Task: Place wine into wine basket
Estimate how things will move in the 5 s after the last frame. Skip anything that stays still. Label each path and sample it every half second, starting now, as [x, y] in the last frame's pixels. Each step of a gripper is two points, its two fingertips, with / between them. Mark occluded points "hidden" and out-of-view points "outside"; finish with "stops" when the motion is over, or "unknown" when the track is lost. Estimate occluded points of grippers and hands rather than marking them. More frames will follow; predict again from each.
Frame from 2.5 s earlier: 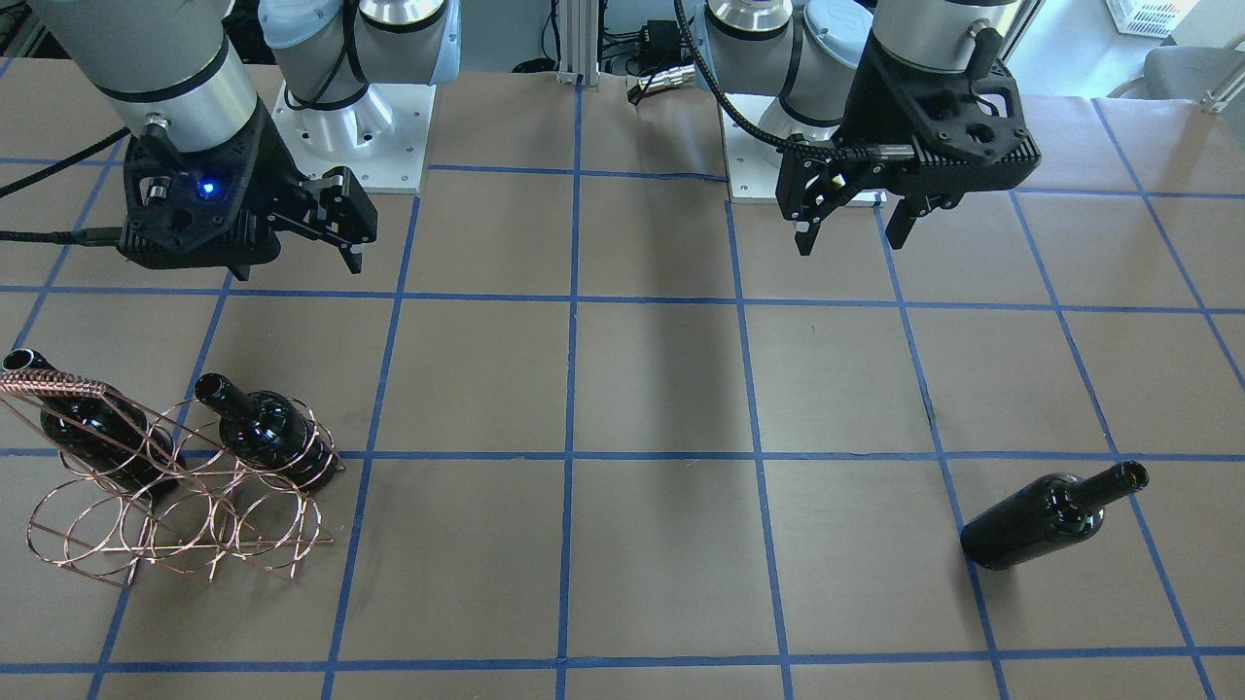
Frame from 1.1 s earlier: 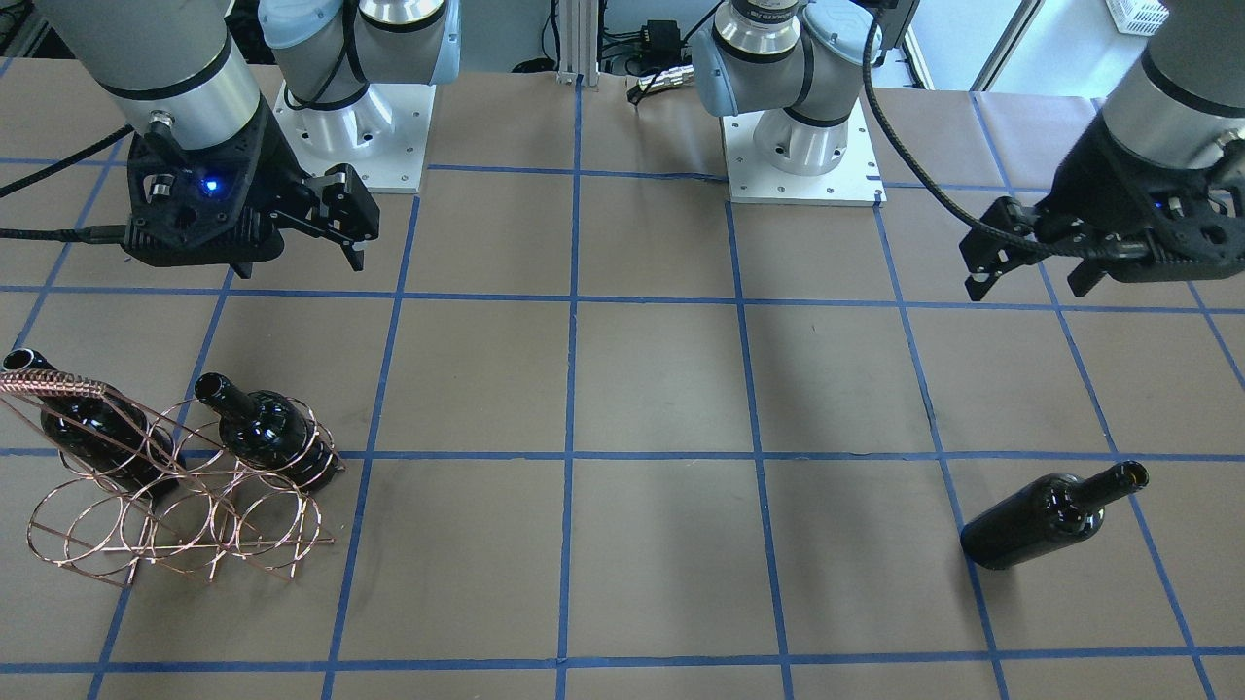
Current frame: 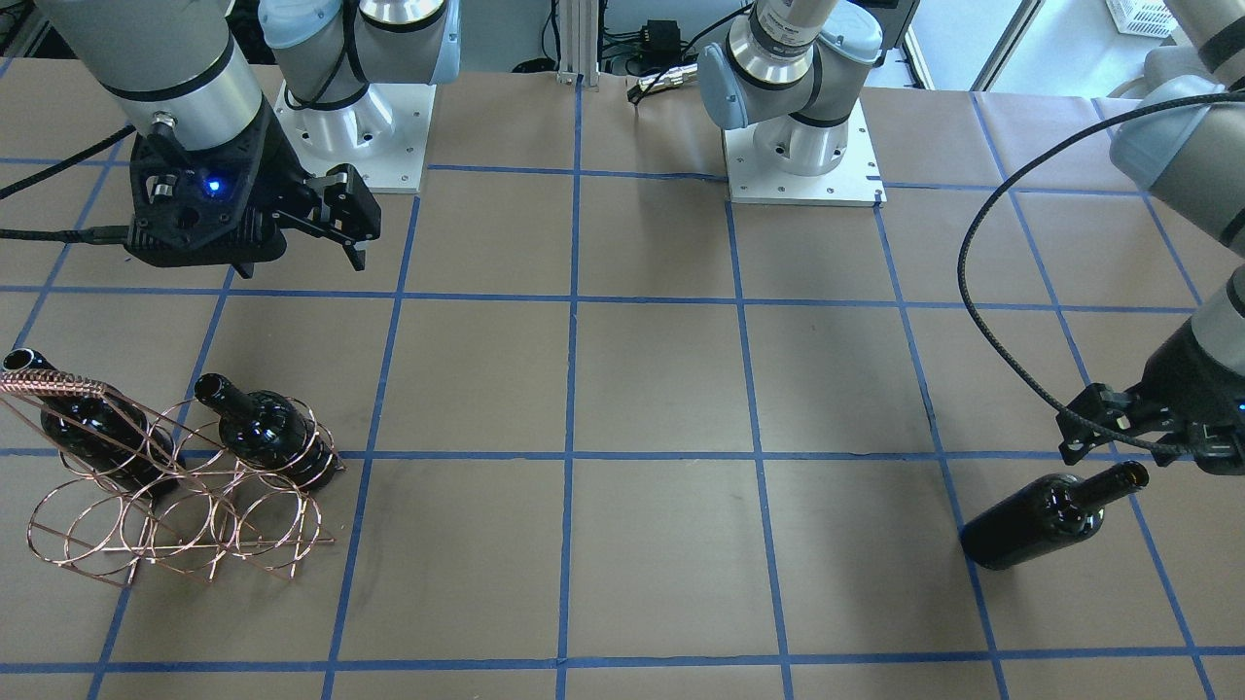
dark wine bottle: [1045, 517] [1045, 517] [1045, 517] [1045, 517] [1037, 499] [1024, 470] [927, 410] [797, 344] [723, 316] [642, 299] [617, 315]
robot's left gripper: [1151, 458]/[1066, 457] [1147, 490]/[1064, 487] [1131, 496]/[1071, 493] [1128, 495]/[1072, 493] [1118, 490]/[1084, 489] [1103, 459]/[1073, 458] [1020, 379]/[990, 379] [836, 291]/[806, 296] [717, 241]/[690, 251] [656, 236]/[631, 248] [626, 258]/[603, 270]

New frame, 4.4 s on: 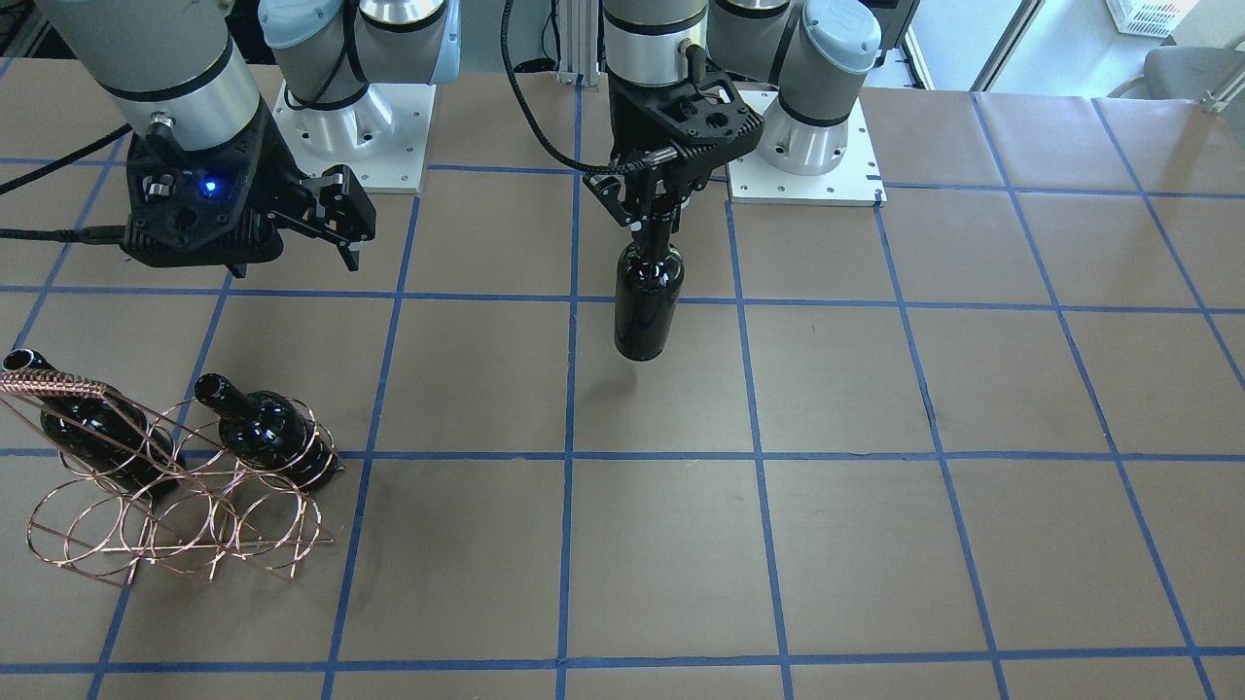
dark wine bottle: [648, 296] [623, 312] [605, 322] stops
robot's left gripper: [671, 231]/[645, 244] [631, 254]/[607, 267] [621, 263]/[599, 276] [620, 266]/[598, 279] [617, 264]/[595, 277] [618, 264]/[595, 277] [618, 265]/[596, 277] [625, 254]/[577, 279] [701, 244]/[618, 266] [873, 246]/[779, 256] [899, 236]/[802, 238]
robot's right gripper: [354, 265]/[251, 272] [355, 265]/[252, 272] [355, 265]/[252, 272] [356, 265]/[253, 272] [359, 264]/[257, 271] [359, 263]/[256, 271] [358, 248]/[253, 258] [358, 251]/[254, 259] [357, 256]/[254, 264] [425, 247]/[323, 253] [550, 221]/[455, 222]

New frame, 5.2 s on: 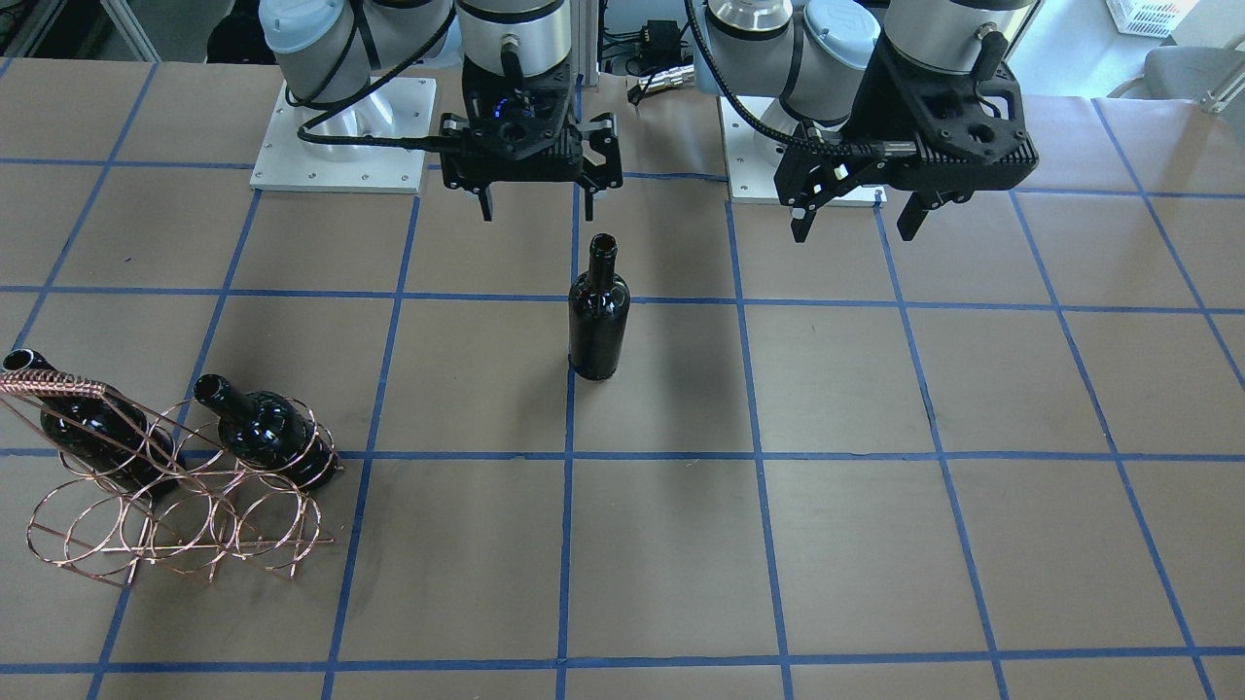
dark wine bottle: [599, 315] [599, 315] [599, 315] [599, 315] [599, 315] [599, 315] [599, 315] [599, 315] [595, 318] [588, 323] [501, 308]
robot's right gripper: [597, 219]/[507, 219] [639, 242]/[556, 240] [638, 264]/[559, 262] [644, 261]/[569, 261] [637, 265]/[579, 265] [626, 267]/[590, 267] [625, 269]/[587, 269] [624, 273]/[584, 273] [617, 275]/[589, 276] [596, 286]/[568, 287] [508, 278]/[476, 281]

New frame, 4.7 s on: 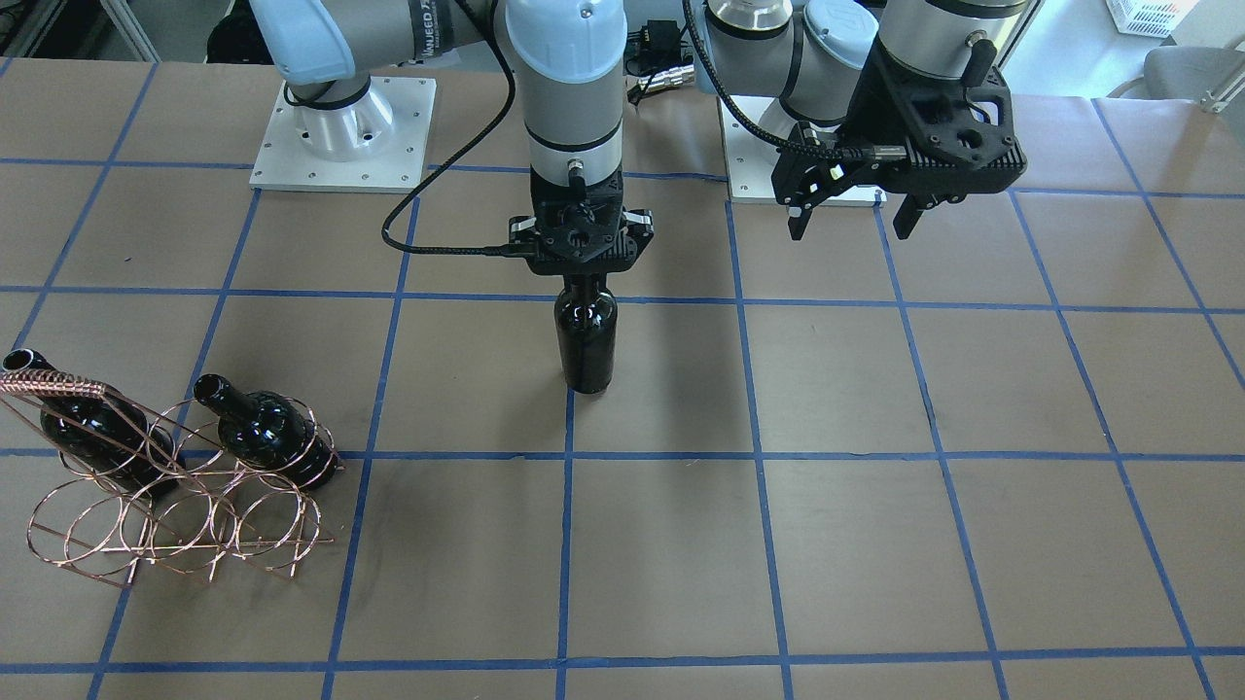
dark wine bottle: [586, 325] [460, 299] [333, 274] [200, 274] [136, 305] [139, 349] [139, 370] [137, 378] [139, 386] [144, 392] [149, 399]
robot's right gripper: [576, 289]/[546, 292] [468, 265]/[434, 268] [329, 223]/[293, 227] [180, 212]/[140, 217] [111, 240]/[66, 247] [108, 294]/[63, 304] [106, 319]/[62, 331] [93, 325]/[50, 337] [104, 330]/[62, 343] [111, 340]/[70, 354] [119, 355]/[80, 368]

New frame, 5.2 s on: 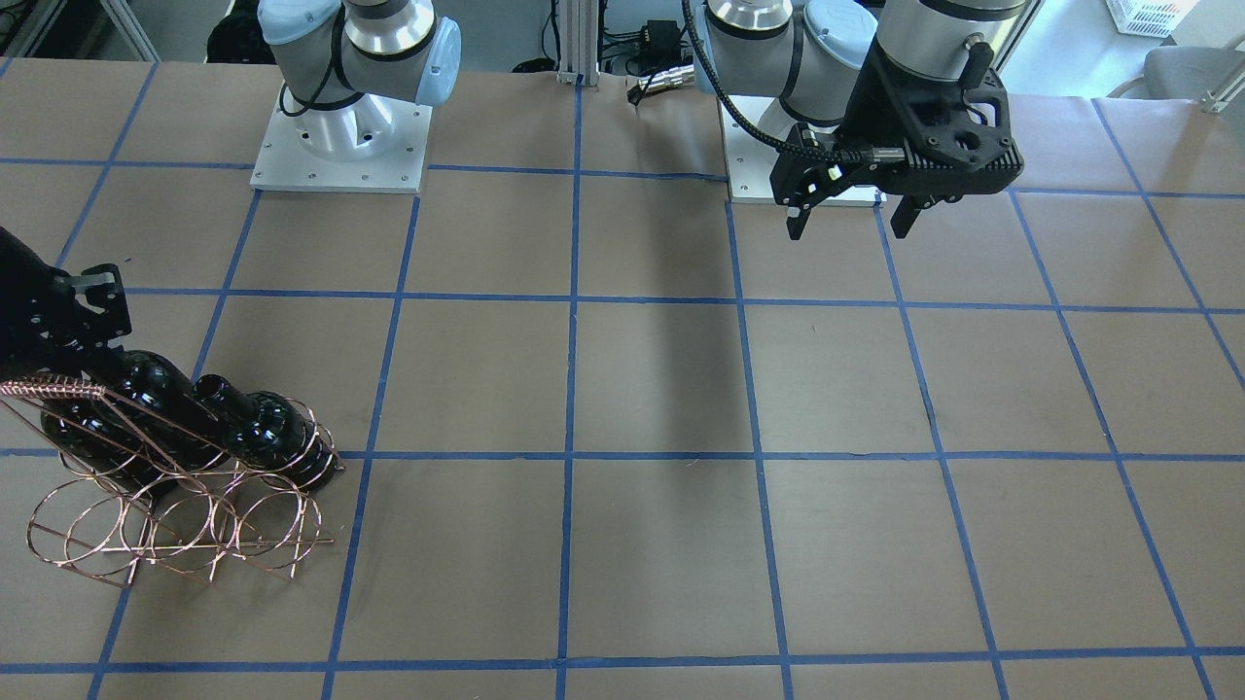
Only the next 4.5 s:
dark wine bottle: [152, 402] [159, 409] [165, 415] [171, 418] [174, 419] [178, 422] [185, 427] stops
robot's right gripper: [122, 363]/[83, 376] [129, 371]/[91, 385] [135, 376]/[97, 390] [140, 383]/[104, 397] [147, 380]/[111, 394] [156, 378]/[121, 391] [164, 376]/[128, 389] [173, 356]/[99, 383] [160, 275]/[44, 297] [259, 225]/[146, 231]

